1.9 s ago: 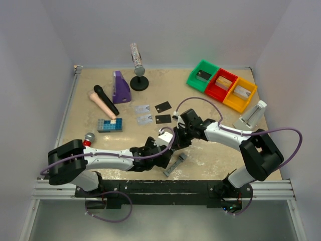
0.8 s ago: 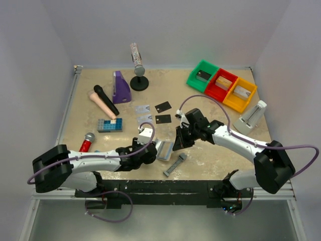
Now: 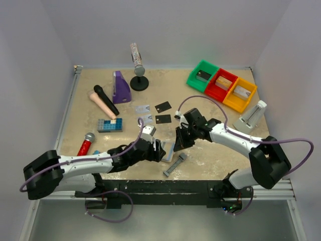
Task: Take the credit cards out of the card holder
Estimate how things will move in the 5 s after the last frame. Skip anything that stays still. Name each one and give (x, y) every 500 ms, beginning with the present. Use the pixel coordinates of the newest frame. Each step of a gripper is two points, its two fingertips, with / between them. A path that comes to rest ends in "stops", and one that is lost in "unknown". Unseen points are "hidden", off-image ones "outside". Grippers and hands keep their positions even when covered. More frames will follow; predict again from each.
gold credit card: (167, 151) hidden hidden hidden hidden hidden hidden hidden hidden (154, 148) (155, 148)
robot's left gripper: (155, 149)/(166, 152) (159, 149)/(170, 153) (160, 150)/(170, 153) (159, 148)/(168, 151) (157, 148)/(167, 151) (157, 151)/(168, 155) (158, 152)/(169, 155) (156, 151)/(166, 154) (151, 148)/(161, 149) (139, 147)/(149, 147) (146, 139)/(148, 139)
robot's right gripper: (175, 150)/(175, 150) (173, 149)/(173, 149) (173, 149)/(173, 149) (173, 149)/(173, 149) (173, 149)/(173, 149) (173, 149)/(173, 149) (173, 149)/(173, 149) (173, 149)/(173, 149) (173, 149)/(173, 149) (176, 148)/(176, 148) (178, 142)/(184, 141)

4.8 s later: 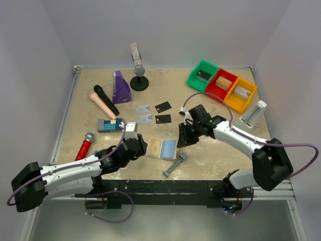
robot's left gripper: (141, 143)/(147, 143) (154, 140)/(154, 140) (153, 146)/(153, 146) (153, 147)/(153, 147) (153, 147)/(153, 147) (152, 148)/(152, 148) (149, 149)/(150, 149) stops
robot's right gripper: (178, 146)/(180, 146) (171, 137)/(172, 137) (160, 143)/(162, 143) (158, 148)/(161, 149) (158, 148)/(161, 149) (157, 148)/(160, 149) (156, 146)/(159, 147) (155, 147)/(158, 148) stops

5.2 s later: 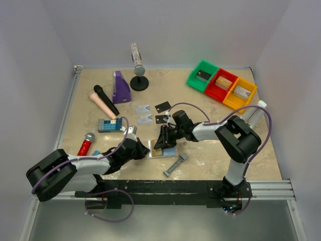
gold credit card: (157, 148) (158, 146) (159, 145) (160, 145) (160, 144) (164, 141) (169, 138) (169, 143) (167, 151) (163, 146) (156, 136)
robot's left gripper: (149, 150)/(149, 150) (149, 149)/(149, 149) (149, 149)/(149, 149) (149, 149)/(149, 149) (149, 149)/(149, 149) (147, 150)/(147, 150) (141, 150)/(144, 149) (146, 139)/(152, 141) (157, 143)/(160, 148) (163, 147)/(163, 149) (153, 135)/(153, 135)
robot's right gripper: (154, 148)/(157, 149) (155, 148)/(157, 148) (157, 146)/(158, 147) (158, 146)/(159, 147) (159, 145)/(160, 146) (162, 146)/(162, 146) (170, 141)/(170, 141) (170, 145)/(170, 145) (168, 154)/(168, 154) (168, 156)/(168, 156) (169, 151)/(172, 145)

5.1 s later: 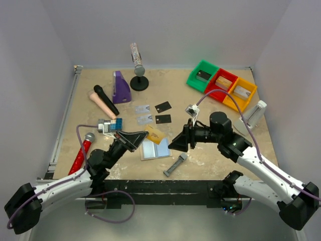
gold credit card: (155, 134) (154, 130) (154, 129) (160, 120) (166, 112) (174, 108) (182, 110) (184, 112) (182, 113) stops
robot's left gripper: (148, 131)/(148, 131) (148, 127)/(148, 127) (148, 127)/(148, 127) (147, 126)/(147, 126) (143, 124)/(144, 125) (135, 126)/(139, 127) (138, 132)/(144, 133) (139, 135)/(147, 136) (140, 136)/(148, 137) stops
robot's right gripper: (168, 146)/(172, 141) (162, 136)/(166, 134) (160, 133)/(163, 132) (157, 132)/(159, 131) (162, 130)/(162, 130) (179, 114)/(179, 114) (186, 107)/(186, 107) (186, 110)/(186, 110) (185, 110)/(185, 110) (183, 110)/(186, 111) (190, 108)/(194, 110)

